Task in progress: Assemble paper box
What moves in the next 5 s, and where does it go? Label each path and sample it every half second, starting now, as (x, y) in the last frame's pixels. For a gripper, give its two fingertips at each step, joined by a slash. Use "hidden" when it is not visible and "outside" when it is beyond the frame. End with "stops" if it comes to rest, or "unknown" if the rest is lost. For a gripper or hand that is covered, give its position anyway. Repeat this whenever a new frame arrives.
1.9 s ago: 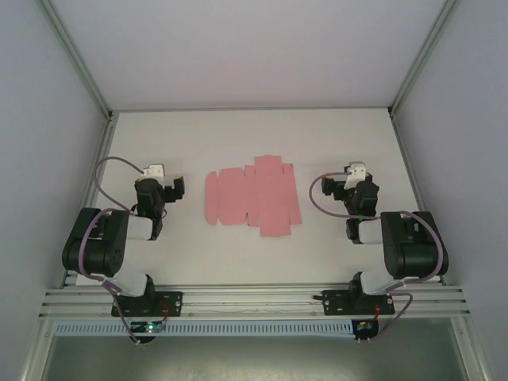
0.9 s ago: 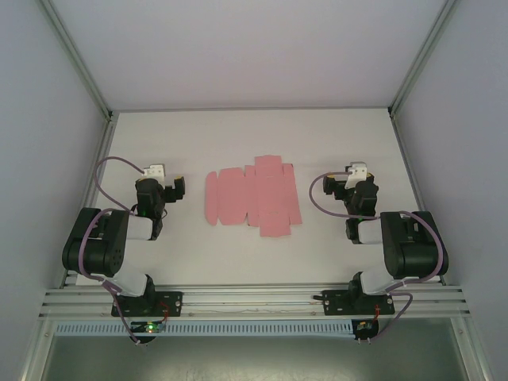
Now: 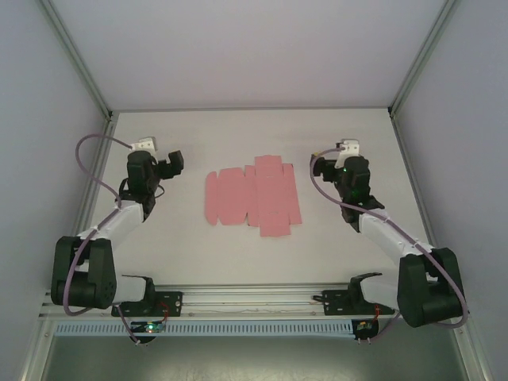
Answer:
pink paper box blank: (255, 196) (255, 196) (255, 196) (255, 196) (256, 195) (256, 194) (256, 192) (259, 179) (262, 162) (264, 151) (261, 149)
robot's left gripper: (148, 156)/(175, 150) (192, 182)/(214, 176) (200, 194)/(221, 185) (207, 197)/(226, 187) (215, 193)/(230, 183) (222, 190)/(228, 186) (225, 187)/(225, 187) (230, 173)/(230, 173) (232, 159)/(232, 159) (225, 157)/(225, 157) (223, 157)/(223, 157)
robot's right gripper: (317, 153)/(344, 153) (269, 177)/(287, 176) (271, 188)/(284, 189) (272, 189)/(284, 189) (274, 188)/(286, 189) (273, 188)/(284, 189) (274, 188)/(286, 190) (288, 167)/(308, 168) (300, 165)/(315, 164) (300, 161)/(306, 157) (303, 157)/(305, 155)

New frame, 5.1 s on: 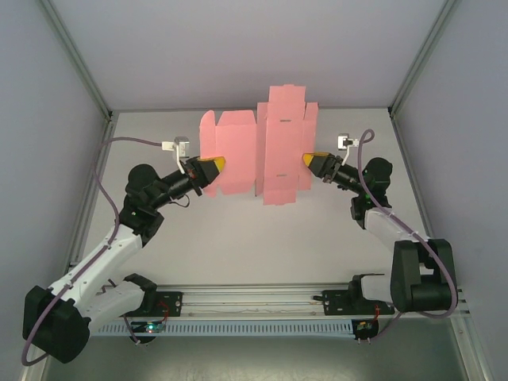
pink paper box blank: (260, 148) (260, 151) (257, 159) (253, 167) (249, 175) (251, 186) (254, 199) (256, 210) stops
robot's left gripper: (223, 157)/(223, 157) (220, 158)/(221, 159) (217, 164)/(217, 164) (215, 164)/(215, 164) (203, 198)/(213, 196) (172, 207)/(195, 200) (172, 208)/(197, 201) (179, 196)/(204, 191) (181, 192)/(206, 188) (200, 181)/(223, 184) (223, 172)/(235, 180)
robot's right gripper: (303, 156)/(305, 155) (298, 160)/(299, 159) (300, 164)/(300, 163) (300, 163)/(300, 163) (290, 175)/(290, 174) (285, 191)/(285, 191) (287, 184)/(288, 184) (276, 184)/(276, 184) (268, 184)/(268, 184) (265, 184)/(265, 184) (264, 184)/(264, 184)

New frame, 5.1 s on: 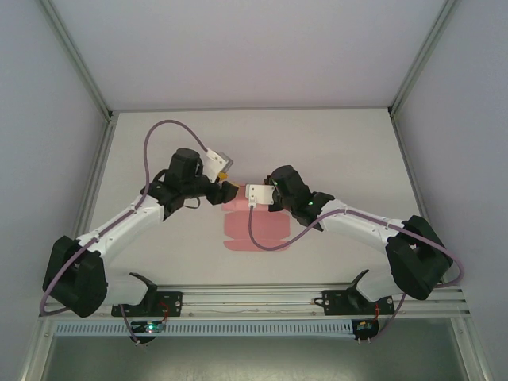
pink paper box blank: (257, 212) (258, 213) (256, 213) (255, 211) (250, 205) (247, 195) (244, 184) (242, 187) (240, 189) stops
robot's left gripper: (228, 174)/(239, 185) (229, 175)/(239, 183) (231, 177)/(237, 183) (238, 175)/(240, 176) (245, 165)/(246, 165) (247, 162)/(248, 162) (221, 161)/(250, 167) (181, 166)/(207, 164) (202, 168)/(217, 169) (212, 166)/(216, 166) (215, 166)/(215, 166)
robot's right gripper: (263, 185)/(263, 184) (264, 185)/(264, 185) (266, 184)/(266, 184) (266, 179)/(266, 179) (266, 179)/(266, 179) (267, 177)/(267, 177) (267, 169)/(267, 169) (268, 171)/(268, 171) (267, 174)/(268, 174) stops

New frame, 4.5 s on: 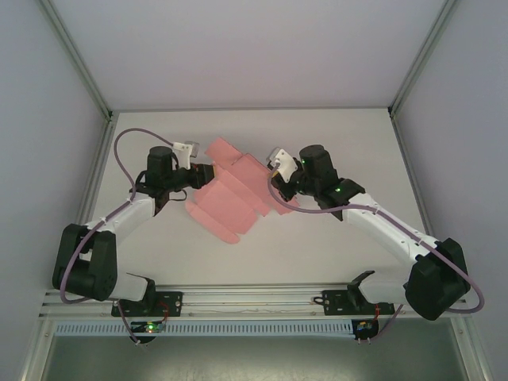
pink paper box blank: (239, 190) (242, 193) (244, 195) (248, 197) (258, 199) (262, 203) (262, 204) (257, 204) (255, 207) stops
robot's left gripper: (212, 166)/(216, 166) (214, 166)/(215, 166) (221, 175)/(221, 175) (220, 178)/(220, 178) (242, 184)/(243, 184) (251, 187)/(252, 187) (248, 187)/(253, 190) (198, 173)/(228, 182) (155, 180)/(181, 169) (160, 184)/(186, 174) (163, 186)/(189, 176)
robot's right gripper: (268, 175)/(268, 175) (270, 175)/(270, 175) (280, 172)/(281, 172) (280, 172)/(280, 172) (281, 177)/(281, 177) (281, 180)/(281, 180) (281, 181)/(281, 181) (278, 182)/(278, 182) (272, 181)/(272, 180) (262, 183)/(262, 183) (262, 179)/(262, 179)

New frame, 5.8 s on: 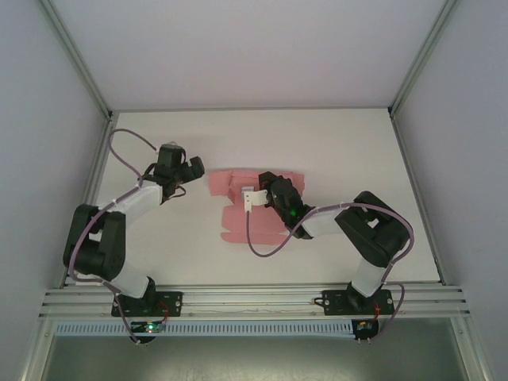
robot's left gripper: (172, 171)/(197, 162) (190, 170)/(211, 164) (208, 173)/(220, 171) (223, 180)/(230, 180) (233, 181)/(234, 182) (227, 182)/(228, 182) (224, 184)/(233, 184) (170, 177)/(198, 171) (201, 184)/(221, 182) (220, 186)/(235, 188) (228, 184)/(240, 188)

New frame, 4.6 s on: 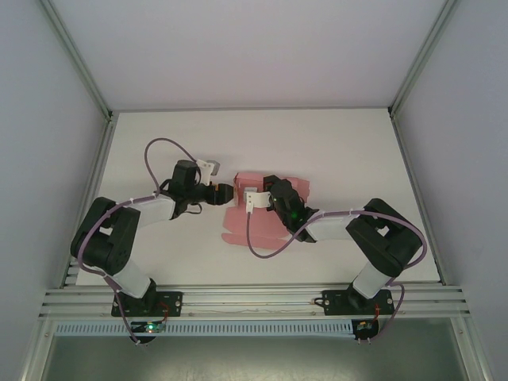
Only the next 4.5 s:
pink paper box blank: (263, 206) (264, 208) (262, 213) (261, 217) (260, 217) (262, 216) (264, 214) (266, 214) (267, 213) (261, 208)
robot's left gripper: (221, 185)/(235, 188) (229, 185)/(241, 189) (232, 196)/(244, 201) (233, 194)/(242, 199) (237, 194)/(243, 197) (241, 191)/(242, 192) (242, 190)/(243, 190) (240, 189)/(241, 189) (242, 190)/(243, 190) (232, 188)/(233, 188)
robot's right gripper: (264, 178)/(264, 178) (266, 180)/(266, 180) (265, 190)/(265, 190) (265, 192)/(265, 191) (265, 193)/(265, 193) (266, 193)/(266, 193) (269, 194)/(269, 193) (269, 191)/(269, 191) (269, 191)/(269, 191) (266, 198)/(270, 186)

